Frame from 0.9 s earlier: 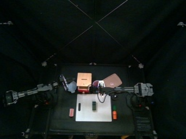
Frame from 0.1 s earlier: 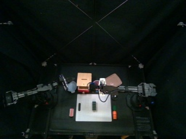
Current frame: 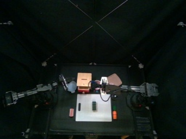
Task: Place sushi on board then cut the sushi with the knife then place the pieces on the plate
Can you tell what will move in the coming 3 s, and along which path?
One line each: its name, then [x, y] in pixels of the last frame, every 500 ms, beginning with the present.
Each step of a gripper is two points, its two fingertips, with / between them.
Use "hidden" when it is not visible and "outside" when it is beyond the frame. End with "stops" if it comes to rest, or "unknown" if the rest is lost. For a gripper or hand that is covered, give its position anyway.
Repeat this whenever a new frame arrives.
red knife: [92, 89] [96, 88] [100, 89] [99, 92] [98, 95] stops
left gripper: [76, 84]/[74, 78] [76, 84]/[74, 78] [78, 85]/[76, 78] [81, 91]/[80, 83] [85, 97]/[85, 88] [89, 99]/[89, 91] [91, 98]/[91, 93]
right gripper: [95, 90]/[95, 89] [99, 89]/[99, 87] [103, 90]/[103, 89] [103, 93]/[103, 91] [103, 96]/[103, 94] stops

